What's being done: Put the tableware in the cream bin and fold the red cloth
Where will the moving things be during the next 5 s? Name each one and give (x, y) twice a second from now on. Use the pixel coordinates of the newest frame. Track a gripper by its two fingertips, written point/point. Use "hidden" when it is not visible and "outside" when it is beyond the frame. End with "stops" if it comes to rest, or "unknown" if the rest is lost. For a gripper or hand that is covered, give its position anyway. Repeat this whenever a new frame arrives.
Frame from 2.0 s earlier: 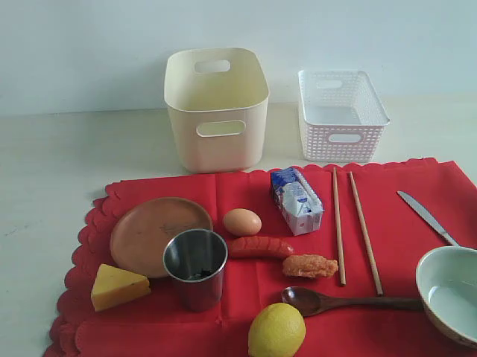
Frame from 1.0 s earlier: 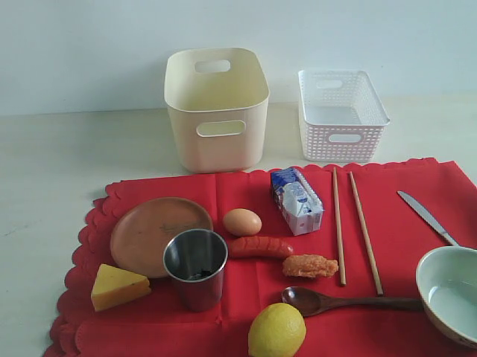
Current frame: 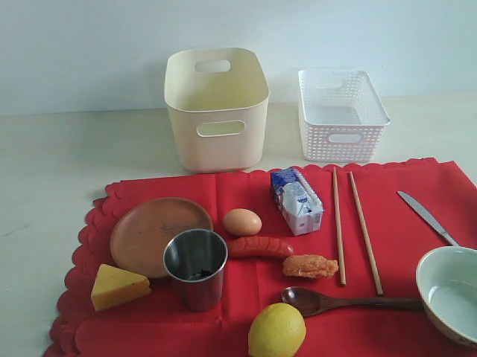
blue and white milk carton: (297, 201) (297, 201) (297, 201) (297, 201) (297, 201) (307, 173) (324, 127) (338, 93) (340, 107) (337, 116) (334, 122)
robot's right gripper: outside outside (452, 149)/(454, 149) (321, 158)/(364, 146) (280, 188)/(325, 169) (272, 204)/(312, 190) (281, 188)/(308, 177) (310, 63)/(344, 56) (316, 99)/(343, 94) (316, 129)/(341, 121) (337, 50)/(364, 43)

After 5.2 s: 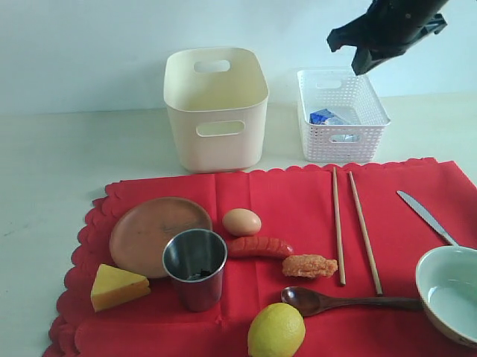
wooden chopstick: (339, 226) (339, 226) (339, 226) (339, 226) (340, 227) (348, 227) (357, 228) stops
robot's right gripper: (355, 67)/(356, 67) (382, 177)/(382, 176) (349, 204)/(394, 197) (324, 214)/(368, 206) (332, 224)/(378, 218) (336, 223)/(370, 219) (353, 226)/(358, 225) stops

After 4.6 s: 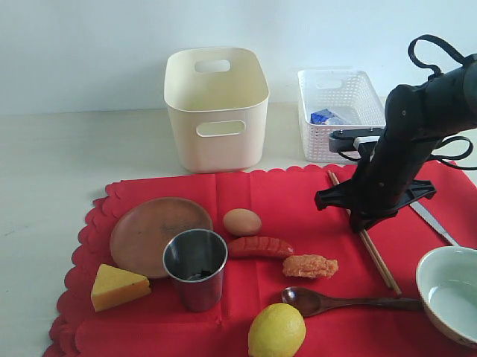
orange fried chicken piece: (309, 266) (309, 266) (309, 266) (309, 266) (309, 266) (309, 268) (313, 267) (327, 256) (328, 152) (331, 77) (343, 93)
robot's right gripper: (354, 226)/(358, 226) (353, 227)/(360, 226) (345, 230)/(370, 227) (340, 220)/(369, 202) (305, 261)/(311, 225) (305, 271)/(310, 235) (308, 280)/(312, 253) (326, 281)/(328, 254) (304, 177)/(316, 153) (315, 74)/(337, 64) (329, 99)/(349, 92)

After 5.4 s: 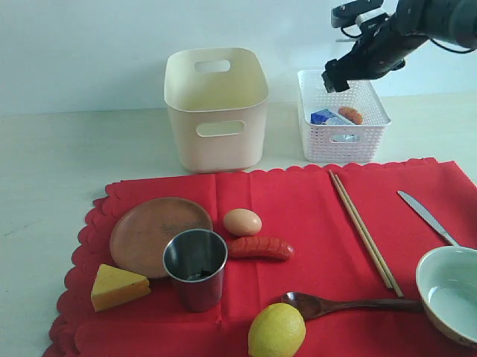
brown egg: (242, 222) (242, 222) (242, 222) (242, 222) (248, 209) (257, 182) (268, 168) (281, 157) (285, 152) (286, 154) (307, 145)
robot's right gripper: (328, 89)/(368, 74) (301, 120)/(334, 116) (250, 208)/(271, 185) (232, 227)/(253, 201) (238, 233)/(251, 215) (244, 199)/(260, 182) (253, 186)/(270, 169) (268, 164)/(288, 150) (268, 163)/(288, 149) (268, 165)/(288, 152) (286, 155)/(307, 144)

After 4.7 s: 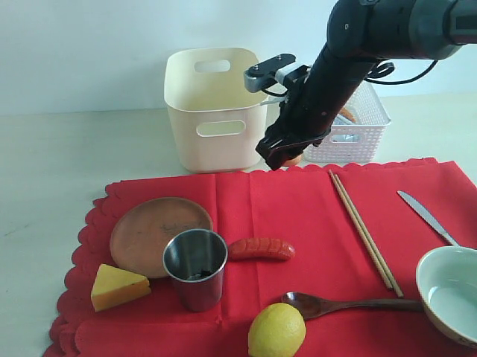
brown egg: (286, 154) (317, 134) (339, 85) (334, 93) (324, 102) (317, 108) hidden hidden hidden hidden (320, 114)
red sausage: (261, 249) (261, 249) (261, 249) (261, 249) (261, 249) (261, 249) (261, 249) (261, 249) (265, 234) (296, 136) (327, 84)
robot's right gripper: (269, 165)/(289, 152) (300, 145)/(322, 135) (322, 81)/(346, 77) (321, 100)/(343, 94) (321, 104)/(358, 92) (310, 87)/(351, 81) (278, 164)/(313, 148) (251, 241)/(265, 211) (257, 256)/(263, 238) (281, 156)/(291, 138) (324, 70)/(342, 64)

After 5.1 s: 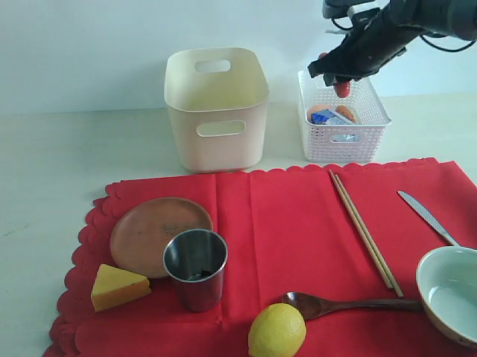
red sausage: (335, 75) (341, 109) (340, 109) (338, 109) hidden hidden hidden (338, 109) stops
yellow lemon: (277, 332) (277, 332) (277, 332) (277, 332) (277, 332) (277, 332) (277, 333) (277, 335) (298, 201) (320, 77) (339, 86)
robot's right gripper: (326, 81)/(343, 77) (323, 101)/(357, 95) (329, 86)/(365, 82) (342, 120)/(378, 115) (283, 223)/(304, 189) outside/(279, 294) (290, 356)/(259, 288) outside/(269, 318) (299, 219)/(296, 172) (311, 80)/(342, 65) (316, 112)/(342, 103)

